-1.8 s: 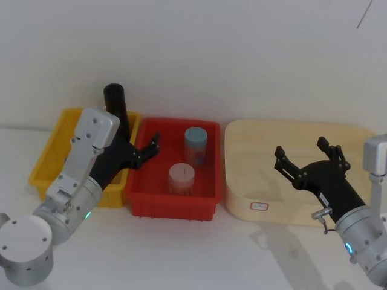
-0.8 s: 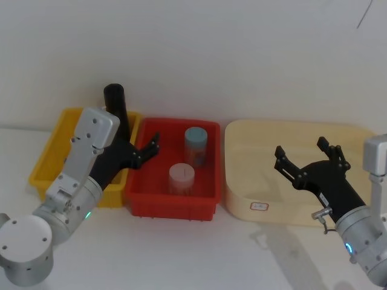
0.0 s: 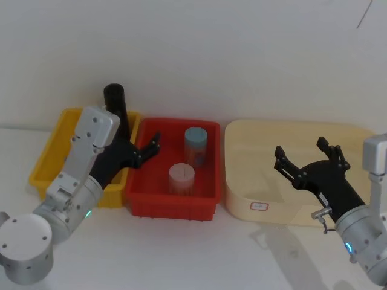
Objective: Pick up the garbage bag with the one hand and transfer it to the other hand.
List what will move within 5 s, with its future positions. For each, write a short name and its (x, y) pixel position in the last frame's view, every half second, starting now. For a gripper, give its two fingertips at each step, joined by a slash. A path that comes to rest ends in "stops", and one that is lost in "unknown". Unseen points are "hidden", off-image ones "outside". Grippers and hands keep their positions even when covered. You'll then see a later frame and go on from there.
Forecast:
robot's left gripper: (123, 111)/(161, 132) (124, 97)/(161, 120) (81, 89)/(119, 111) (41, 110)/(79, 128) (45, 119)/(81, 136) (63, 123)/(97, 138) (77, 121)/(110, 135) (84, 120)/(113, 131) (92, 122)/(108, 128) stops
robot's right gripper: (278, 147)/(319, 137) (267, 134)/(307, 126) (235, 123)/(273, 116) (199, 124)/(235, 114) (186, 124)/(222, 114) (185, 129)/(220, 118) (181, 133)/(216, 121) (181, 135)/(215, 125) (171, 143)/(204, 132) (155, 154)/(187, 142) (156, 164)/(187, 149)

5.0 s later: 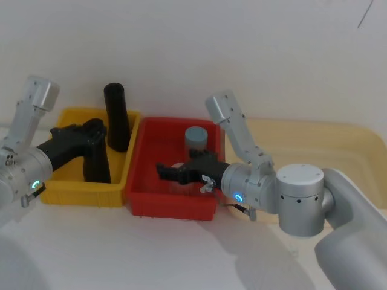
black garbage bag roll: (95, 151) (95, 151) (95, 151) (95, 151) (95, 151) (100, 136) (111, 98) (139, 65) (193, 57) (250, 71) (271, 83)
pink-lidded toothpick jar: (181, 179) (181, 179) (181, 179) (182, 179) (183, 178) (190, 164) (206, 128) (241, 95) (302, 85) (352, 106) (333, 164)
robot's left gripper: (94, 122)/(106, 127) (94, 122)/(106, 127) (94, 122)/(106, 127) (94, 123)/(106, 127) (94, 122)/(106, 127) (93, 114)/(105, 118) (95, 73)/(109, 79) (128, 19)/(142, 25) (185, 10)/(199, 16) (243, 27)/(255, 32) (266, 43)/(277, 47)
robot's right gripper: (156, 164)/(187, 149) (164, 170)/(194, 153) (165, 174)/(194, 158) (165, 174)/(193, 160) (169, 172)/(188, 162) (168, 164)/(188, 154) (178, 124)/(200, 115) (225, 78)/(251, 69) (295, 64)/(324, 57) (341, 88)/(371, 84) (331, 118)/(365, 115)

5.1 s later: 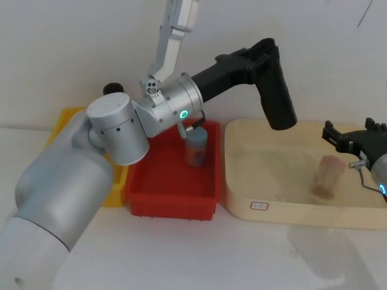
black garbage bag roll: (274, 85) (279, 91) (282, 98) (279, 100) (275, 102) (280, 100) (281, 99) (279, 99) (280, 98) (291, 100) (290, 143)
robot's left gripper: (267, 45)/(279, 48) (273, 51)/(284, 54) (277, 58)/(288, 62) (275, 63)/(286, 66) (272, 65)/(283, 69) (281, 57)/(292, 60) (288, 52)/(299, 56) (290, 51)/(301, 55) (287, 48)/(307, 55) (281, 47)/(313, 57) (281, 47)/(313, 57)
robot's right gripper: (328, 121)/(365, 118) (320, 125)/(361, 119) (298, 126)/(339, 115) (271, 130)/(308, 114) (262, 126)/(298, 108) (253, 124)/(287, 107) (253, 120)/(279, 107) (256, 118)/(274, 108) (256, 118)/(274, 108) (272, 106)/(291, 98) (276, 103)/(305, 90)

